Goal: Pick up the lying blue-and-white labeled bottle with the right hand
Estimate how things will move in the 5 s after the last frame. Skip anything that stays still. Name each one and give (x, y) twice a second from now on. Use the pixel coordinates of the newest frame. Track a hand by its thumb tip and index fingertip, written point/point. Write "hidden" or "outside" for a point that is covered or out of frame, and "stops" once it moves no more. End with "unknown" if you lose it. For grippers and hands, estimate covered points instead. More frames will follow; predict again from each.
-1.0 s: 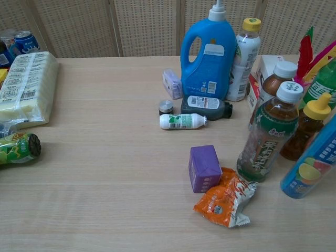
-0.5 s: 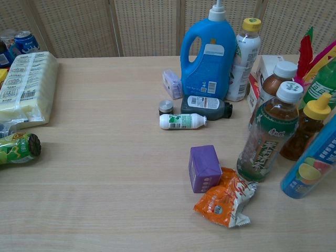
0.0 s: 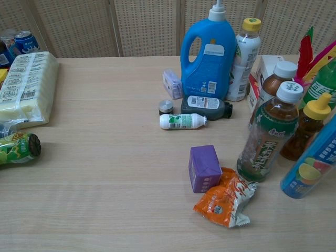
gray gloved hand: outside outside outside outside outside outside outside (334, 87)/(325, 75) (333, 87)/(314, 71) (332, 93)/(319, 76) (333, 108)/(330, 92)

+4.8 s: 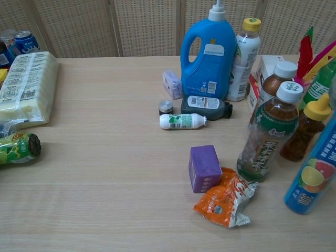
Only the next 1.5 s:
blue drink bottle with citrus label: (318, 168) (323, 156) (329, 139) (334, 112)

